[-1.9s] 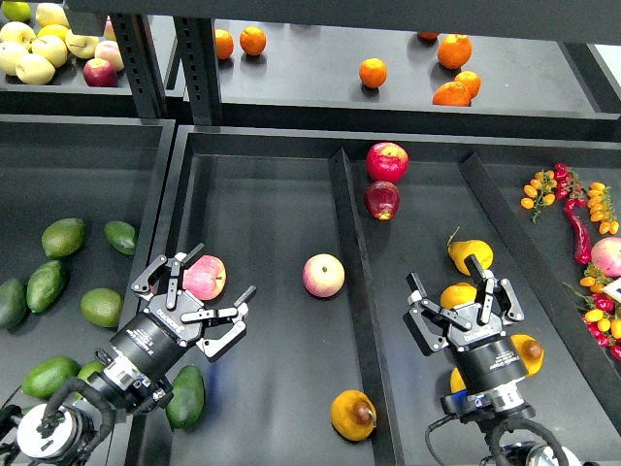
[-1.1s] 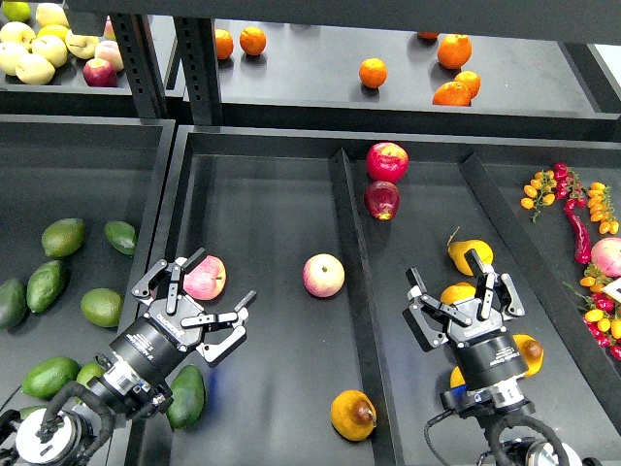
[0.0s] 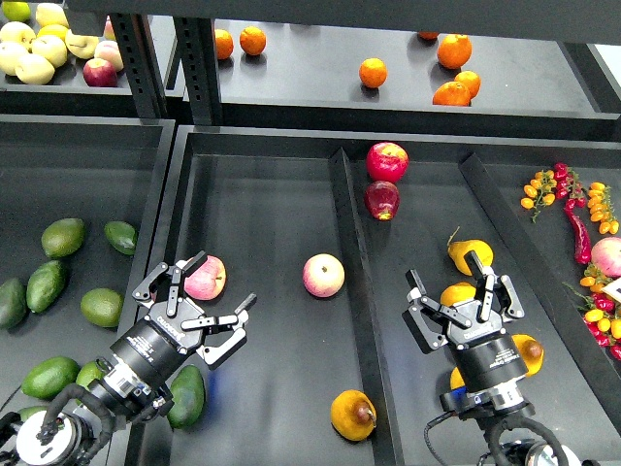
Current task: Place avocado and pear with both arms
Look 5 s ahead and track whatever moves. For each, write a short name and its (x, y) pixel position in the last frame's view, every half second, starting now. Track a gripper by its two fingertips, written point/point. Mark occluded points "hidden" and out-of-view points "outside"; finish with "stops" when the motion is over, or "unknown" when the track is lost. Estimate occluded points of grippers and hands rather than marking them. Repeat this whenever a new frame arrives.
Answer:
robot's left gripper: (217, 269)/(261, 308) (230, 266)/(272, 308) (277, 249)/(305, 308) (299, 290)/(275, 345) (332, 306)/(285, 337) (336, 333)/(283, 350) (308, 350)/(254, 361) (275, 369)/(220, 367) (235, 373)/(178, 369) (218, 370)/(161, 369) (212, 383)/(156, 385)
robot's right gripper: (460, 263)/(408, 278) (458, 264)/(407, 278) (454, 255)/(404, 270) (464, 223)/(414, 234) (463, 204)/(413, 216) (464, 203)/(413, 215) (462, 203)/(412, 215) (453, 168)/(402, 182) (450, 169)/(400, 183) (442, 169)/(392, 185) (440, 168)/(390, 184)

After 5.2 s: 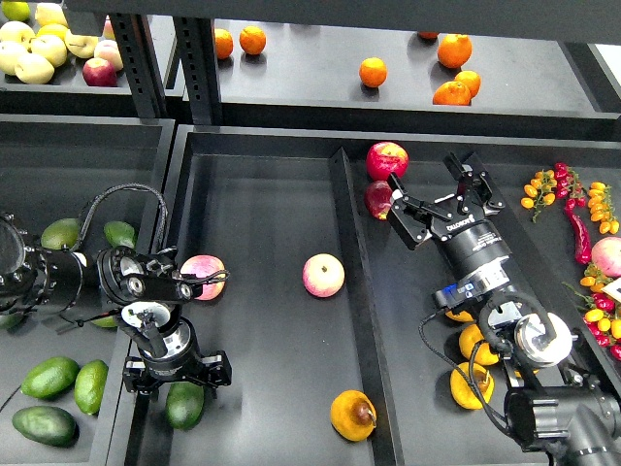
dark green avocado: (185, 397) (185, 397) (186, 397) (195, 400) (207, 401) (221, 336) (225, 267) (165, 277) (105, 287) (82, 288) (71, 288)
robot's left gripper: (209, 386)/(154, 390) (202, 387)/(149, 390) (206, 388)/(157, 392) (207, 391)/(172, 395) (206, 394)/(195, 396) (238, 340)/(226, 343) (211, 245)/(200, 250) (120, 255)/(107, 262) (96, 278)/(74, 290) (105, 273)/(57, 297) (129, 244)/(85, 274)
robot's right gripper: (440, 168)/(390, 184) (440, 168)/(390, 184) (440, 168)/(390, 185) (440, 169)/(390, 185) (440, 171)/(390, 187) (438, 171)/(388, 188) (440, 164)/(389, 181) (436, 180)/(386, 197) (434, 186)/(384, 204) (434, 194)/(385, 211) (435, 199)/(386, 216)

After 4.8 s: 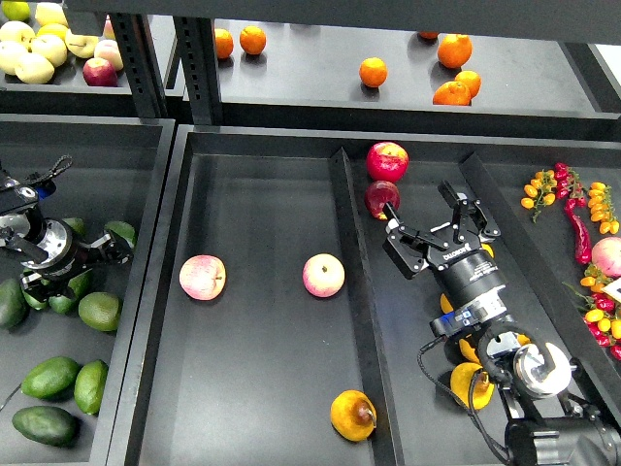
robot's left gripper: (112, 267)/(63, 293) (177, 163)/(154, 210) (229, 111)/(256, 170) (182, 167)/(228, 211) (178, 204)/(225, 244) (199, 207)/(243, 250) (197, 212)/(242, 254) (197, 214)/(242, 257) (196, 217)/(241, 259) (195, 221)/(240, 263) (193, 223)/(239, 265)
robot's right gripper: (435, 195)/(386, 213) (435, 201)/(386, 218) (420, 207)/(372, 227) (402, 221)/(356, 248) (400, 248)/(365, 294) (372, 314)/(366, 372) (381, 333)/(387, 388) (375, 365)/(390, 417) (363, 376)/(376, 423) (354, 383)/(364, 421) (350, 395)/(356, 418)

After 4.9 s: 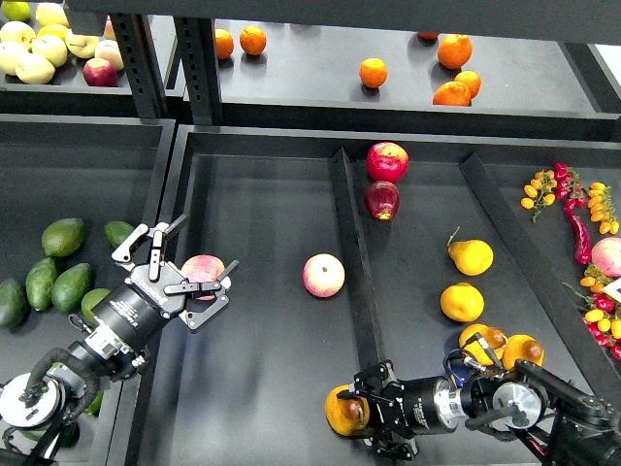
yellow pear with brown top: (347, 410) (346, 404) (374, 377) (438, 367) (436, 380) (434, 392) stops
robot's left gripper: (194, 223)/(239, 265) (193, 225)/(238, 267) (192, 228)/(237, 270) (192, 233)/(237, 275) (191, 236)/(236, 277) (191, 239)/(236, 280) (190, 241)/(235, 282) stops
robot's right gripper: (351, 393)/(357, 420) (349, 407)/(352, 421) (363, 347)/(363, 361) (439, 356)/(440, 370) (434, 379)/(435, 394) (437, 379)/(438, 403) (445, 370)/(449, 412) (472, 324)/(475, 376) (476, 228)/(463, 281) (399, 223)/(369, 267) (388, 272)/(349, 304)

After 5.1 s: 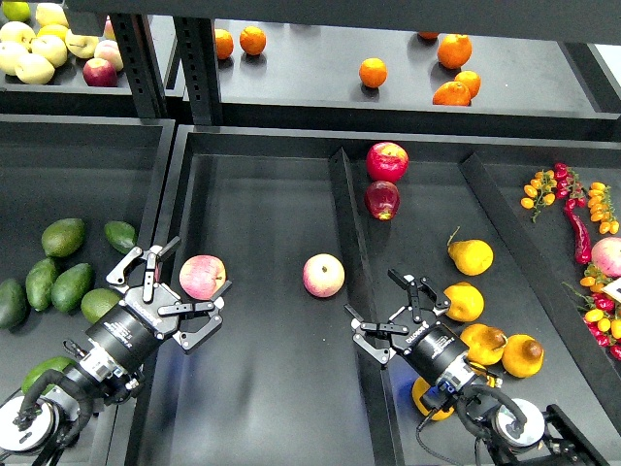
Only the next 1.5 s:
robot's left gripper: (187, 245)/(232, 285) (194, 214)/(238, 255) (217, 213)/(259, 256) (214, 216)/(257, 258)
robot's right gripper: (389, 280)/(350, 310) (381, 272)/(340, 301) (377, 249)/(336, 280) (375, 231)/(332, 263)

